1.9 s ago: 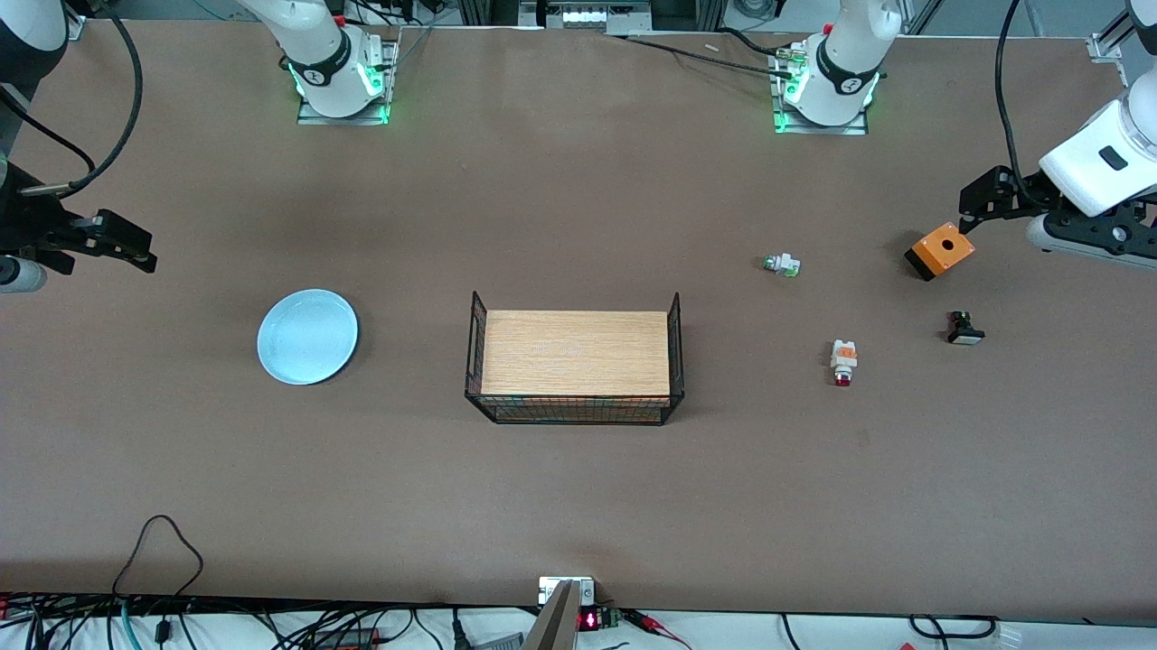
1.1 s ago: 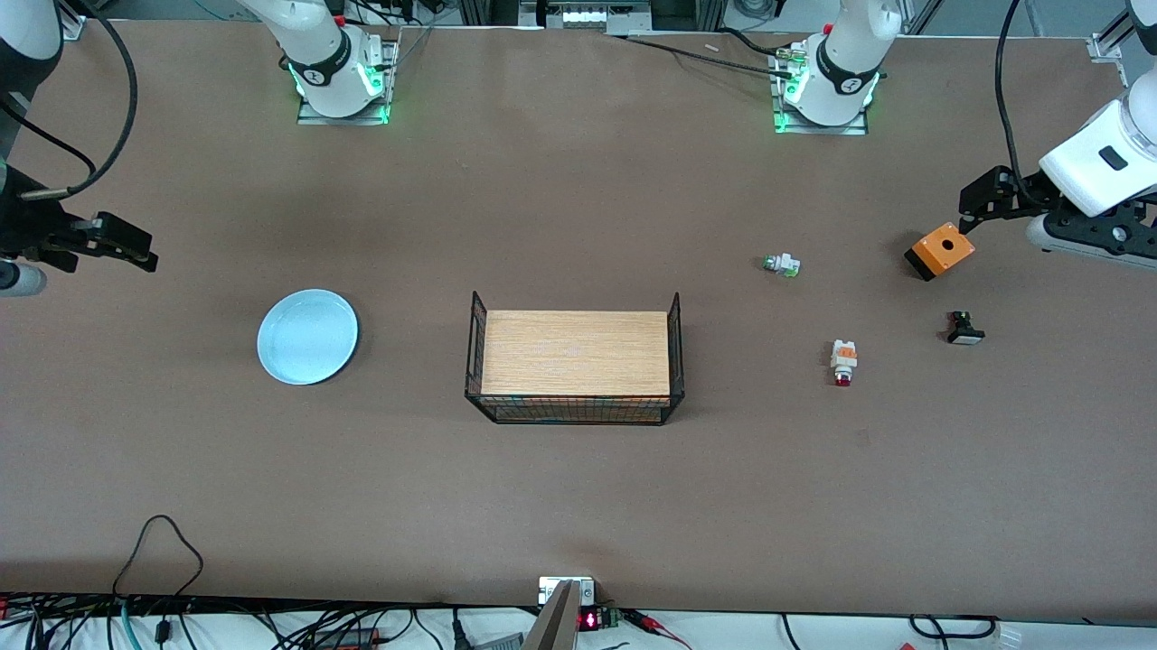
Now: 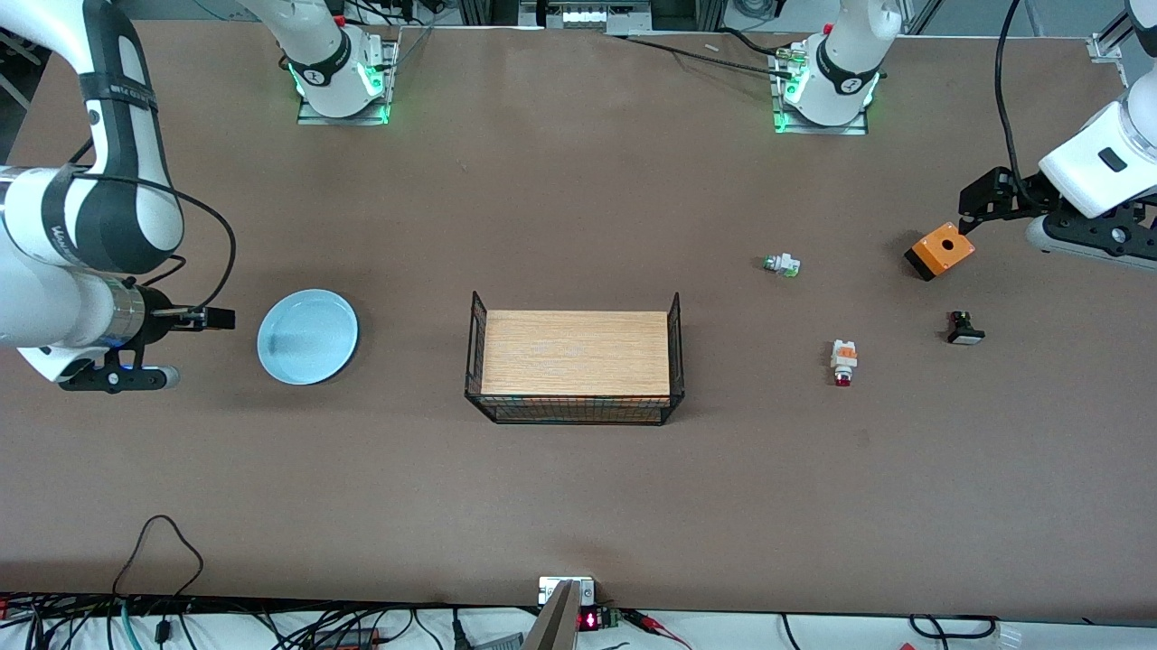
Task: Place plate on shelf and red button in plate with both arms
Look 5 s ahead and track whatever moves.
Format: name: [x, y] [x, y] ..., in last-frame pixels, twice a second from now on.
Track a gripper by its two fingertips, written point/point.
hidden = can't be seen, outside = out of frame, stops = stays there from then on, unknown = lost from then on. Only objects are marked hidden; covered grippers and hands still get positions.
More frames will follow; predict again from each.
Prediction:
light blue plate: [307, 336] [307, 336] [307, 336] [304, 329] [300, 321] [302, 309] [309, 296] [357, 283] [423, 273] [493, 262] [520, 285]
robot's right gripper: [170, 321]/[229, 322] [191, 331]/[243, 332] [229, 322]/[276, 321] [242, 322]/[267, 320] [253, 322]/[258, 321] [249, 308]/[250, 308] [252, 291]/[253, 291] [301, 260]/[302, 261] [372, 237]/[373, 238] [443, 223]/[444, 224] [467, 251]/[469, 252]

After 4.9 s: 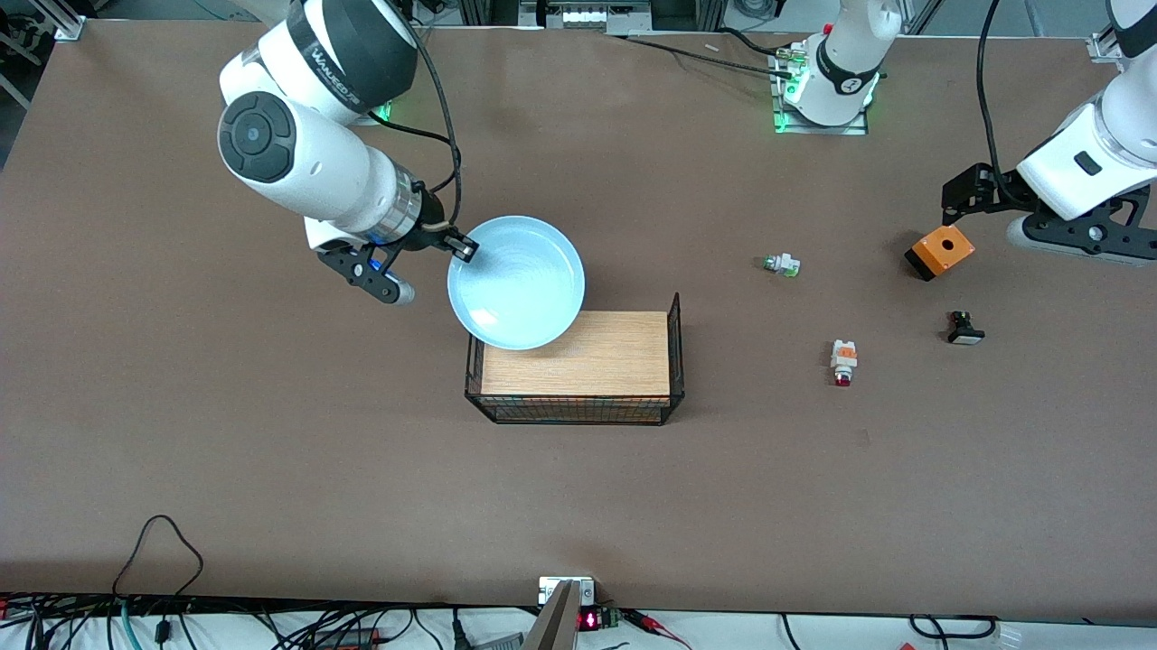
light blue plate: [515, 282] [537, 298] [554, 315] [559, 329] stops
robot's left gripper: [948, 219]/[1022, 232] [949, 223]/[1024, 236] [947, 234]/[1021, 246] [947, 234]/[1021, 246] [946, 235]/[1020, 247] [943, 236]/[1016, 248] [895, 281]/[958, 293] [843, 336]/[896, 348] [822, 355]/[871, 368] [824, 355]/[864, 366] [838, 361]/[859, 367]
robot's right gripper: [464, 247]/[466, 248] [487, 265]/[489, 266] [507, 287]/[508, 288] [518, 292]/[519, 293] [507, 299]/[515, 304] [489, 289]/[526, 311] [414, 274]/[469, 287] [252, 287]/[317, 287] [119, 270]/[188, 270] [101, 252]/[170, 254] [97, 239]/[167, 240]

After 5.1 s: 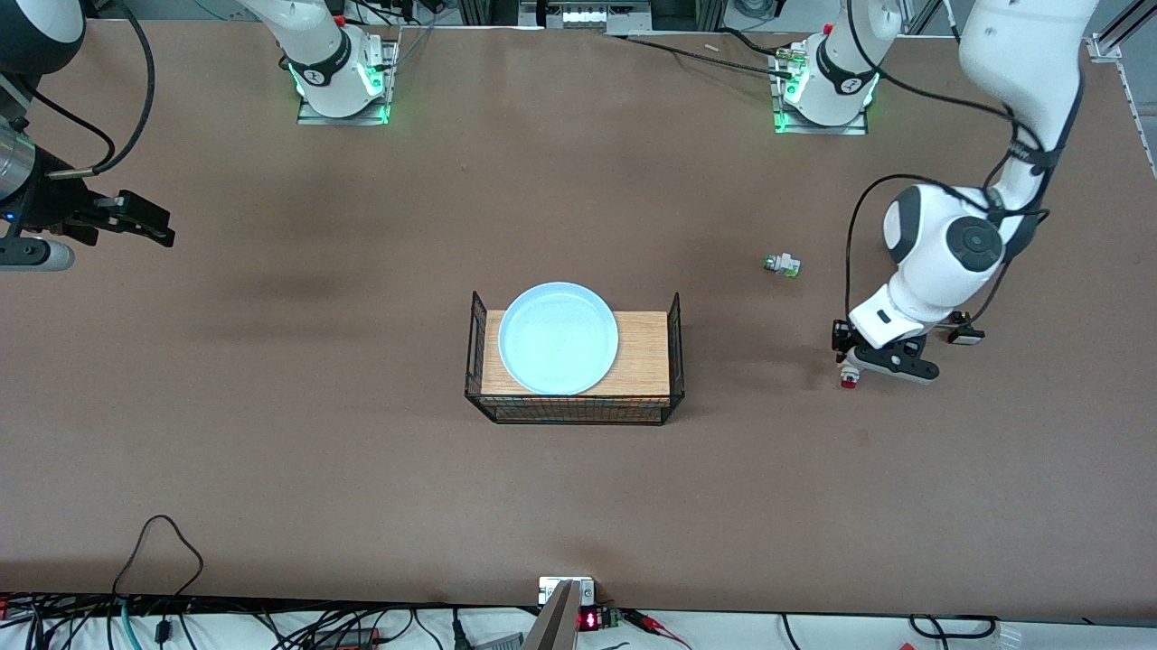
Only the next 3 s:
red button with white body: [850, 365] [825, 316] [689, 274] [577, 314] [553, 331] stops
robot's left gripper: [840, 359]/[861, 365] [841, 305]/[867, 312] [674, 249]/[701, 251] [550, 307]/[575, 305] [541, 331]/[566, 329] [536, 322]/[591, 319] [638, 239]/[706, 232]

